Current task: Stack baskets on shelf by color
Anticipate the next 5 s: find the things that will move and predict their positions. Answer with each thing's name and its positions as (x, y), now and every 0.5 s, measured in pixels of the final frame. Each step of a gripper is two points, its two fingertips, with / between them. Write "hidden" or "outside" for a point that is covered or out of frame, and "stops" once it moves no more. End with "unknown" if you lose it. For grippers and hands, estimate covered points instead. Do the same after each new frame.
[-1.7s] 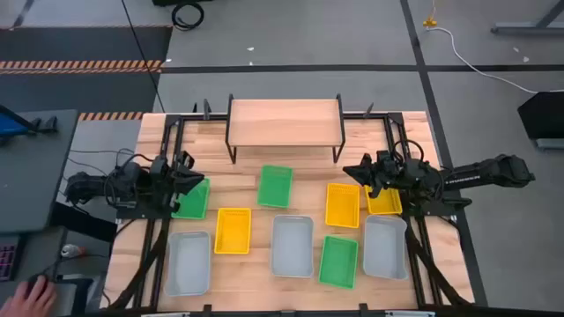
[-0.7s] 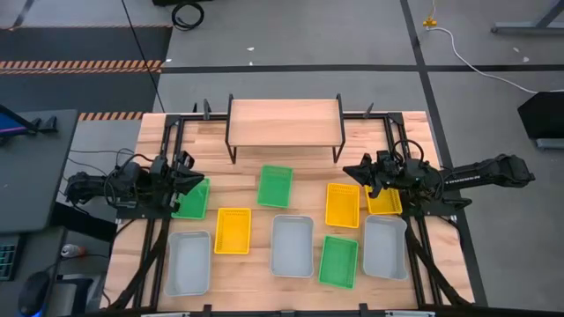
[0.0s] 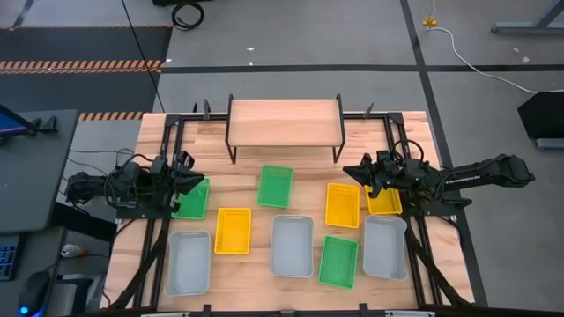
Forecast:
robot's left gripper: (204, 176)/(204, 178) (204, 176)/(204, 178) (203, 174)/(202, 176) (195, 160)/(194, 162) (221, 126)/(222, 128) (236, 98)/(237, 100) (248, 110)/(249, 112) (239, 129)/(245, 137) (235, 128)/(241, 137) stops
robot's right gripper: (343, 167)/(342, 167) (343, 167)/(342, 167) (343, 167)/(342, 167) (350, 146)/(350, 145) (348, 113)/(348, 113) (354, 82)/(354, 82) (347, 84)/(347, 84) (337, 122)/(343, 119) (370, 173)/(382, 170) (363, 191)/(375, 190) (363, 194)/(375, 193)

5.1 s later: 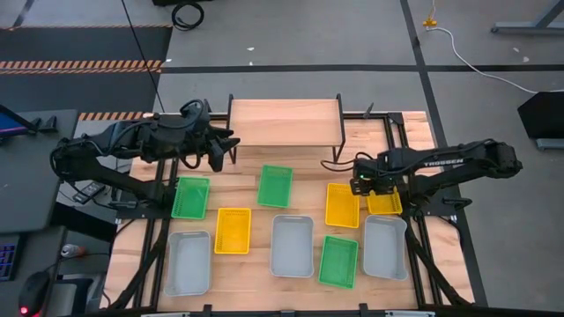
yellow plastic basket: (382, 193) (382, 193) (382, 182) (372, 139) (353, 122) (332, 114) (319, 117) stops
robot's right gripper: (364, 195)/(376, 194) (367, 195)/(372, 195) (370, 188)/(370, 188) (363, 140)/(363, 140) (332, 109)/(333, 109) (317, 115)/(318, 115) (316, 110)/(324, 110) (316, 137)/(321, 129) (323, 136)/(325, 125) (319, 142)/(320, 132) (327, 138)/(327, 135)

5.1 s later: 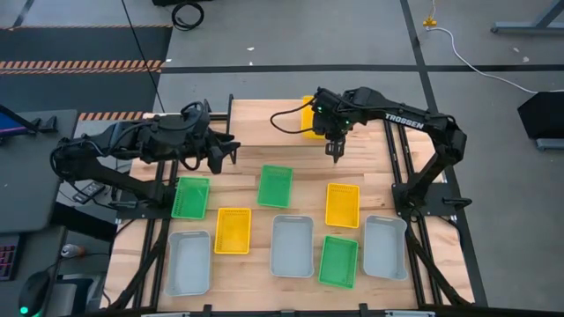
green plastic basket: (275, 186) (275, 186) (275, 186) (275, 186) (275, 186) (275, 186) (275, 187) (276, 183) (285, 150) (275, 127) (277, 121)
robot's left gripper: (235, 136)/(241, 143) (234, 138)/(240, 145) (235, 140)/(240, 146) (237, 148)/(240, 158) (262, 179)/(262, 190) (270, 196)/(267, 209) (270, 202)/(268, 212) (268, 200)/(267, 201) (280, 169)/(280, 170) (270, 144)/(270, 145) (278, 138)/(279, 139)
robot's right gripper: (328, 138)/(328, 136) (336, 137)/(336, 136) (336, 138)/(337, 132) (339, 137)/(341, 127) (350, 147)/(356, 139) (365, 156)/(371, 150) (369, 163)/(375, 156) (373, 164)/(379, 156) (373, 157)/(379, 149) stops

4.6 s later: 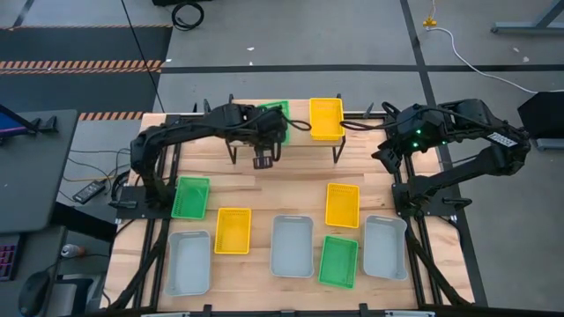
green plastic basket: (272, 123) (278, 120) (283, 118) (287, 118) (291, 118) stops
robot's left gripper: (271, 141)/(272, 142) (280, 139)/(280, 140) (285, 136)/(285, 138) (285, 133)/(285, 136) (284, 126)/(285, 133) (286, 129)/(287, 136) (292, 134)/(293, 141) (298, 136)/(299, 142) (278, 127)/(278, 134) (275, 130)/(274, 137) (274, 126)/(273, 133)

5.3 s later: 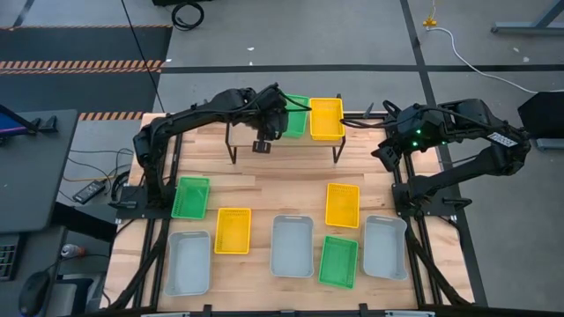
robot's left gripper: (278, 125)/(277, 134) (278, 129)/(277, 137) (280, 134)/(280, 138) (284, 134)/(283, 137) (281, 131)/(281, 133) (281, 134)/(281, 135) (281, 134)/(281, 135) (281, 133)/(281, 135) (284, 129)/(284, 134) (281, 121)/(282, 131) (283, 166)/(282, 178)

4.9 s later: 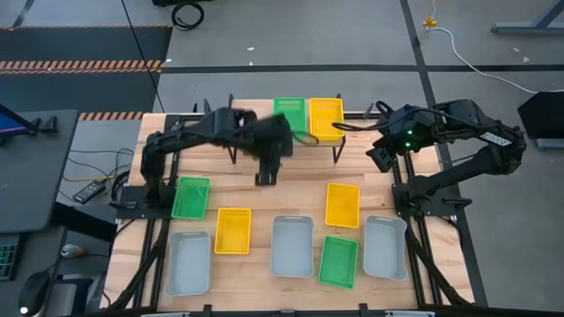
gray plastic basket: (292, 246) (292, 246) (292, 246) (292, 246) (292, 246) (292, 246) (286, 227) (278, 204) (272, 168) (265, 128) (253, 94)
robot's left gripper: (282, 155)/(282, 166) (280, 201)/(280, 213) (277, 225)/(278, 238) (283, 254)/(283, 272) (290, 268)/(289, 286) (288, 268)/(287, 284) (291, 258)/(291, 258) (280, 233)/(280, 233) (273, 208)/(273, 208) (262, 162)/(262, 162) (250, 126)/(250, 126)
robot's right gripper: (366, 154)/(373, 146) (366, 158)/(372, 150) (366, 163)/(372, 154) (368, 169)/(372, 160) (369, 174)/(373, 165) stops

